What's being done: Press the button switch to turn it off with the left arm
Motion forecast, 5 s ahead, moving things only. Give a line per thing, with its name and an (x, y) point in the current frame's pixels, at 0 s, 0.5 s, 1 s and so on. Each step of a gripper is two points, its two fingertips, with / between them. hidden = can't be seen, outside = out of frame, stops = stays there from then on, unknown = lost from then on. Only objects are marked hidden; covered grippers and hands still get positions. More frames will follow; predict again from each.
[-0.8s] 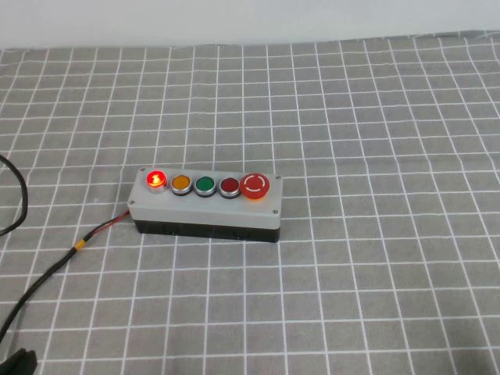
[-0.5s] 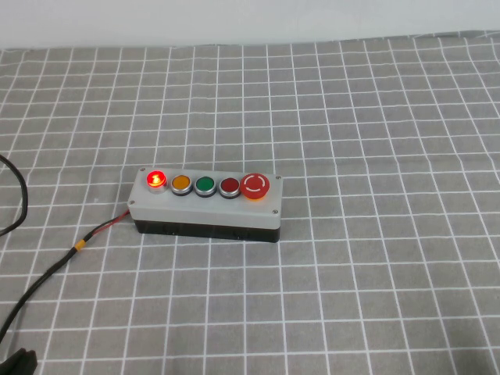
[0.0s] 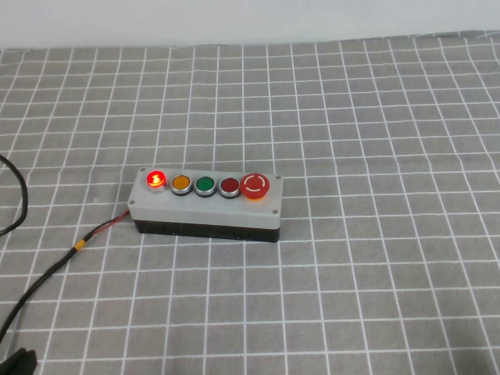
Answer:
left gripper: (33, 352)/(23, 350) (36, 332)/(27, 327) (59, 281)/(54, 274) (81, 230)/(81, 222) (135, 182)/(138, 178) (155, 178)/(160, 176) (157, 180)/(162, 178) (155, 180)/(160, 178) (154, 180)/(159, 178) (153, 178)/(158, 175) (136, 177)/(140, 173)

